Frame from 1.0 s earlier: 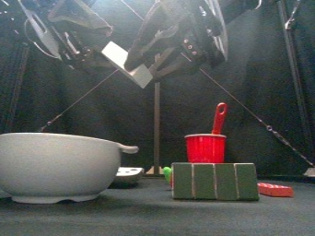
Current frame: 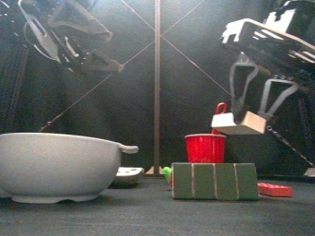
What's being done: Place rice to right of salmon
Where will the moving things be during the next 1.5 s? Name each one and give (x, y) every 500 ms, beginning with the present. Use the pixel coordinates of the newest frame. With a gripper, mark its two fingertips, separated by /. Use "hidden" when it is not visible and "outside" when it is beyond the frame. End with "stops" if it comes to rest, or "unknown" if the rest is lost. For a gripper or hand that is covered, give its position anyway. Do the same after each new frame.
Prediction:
white rice block: (239, 123) (287, 150) (295, 172) (295, 182)
left gripper: (111, 36)/(123, 68) (111, 40)/(122, 71) (111, 43)/(122, 73) (111, 44)/(122, 74)
right gripper: (238, 122)/(259, 125) (280, 150)/(305, 152) (291, 173)/(313, 172) (291, 177)/(313, 177)

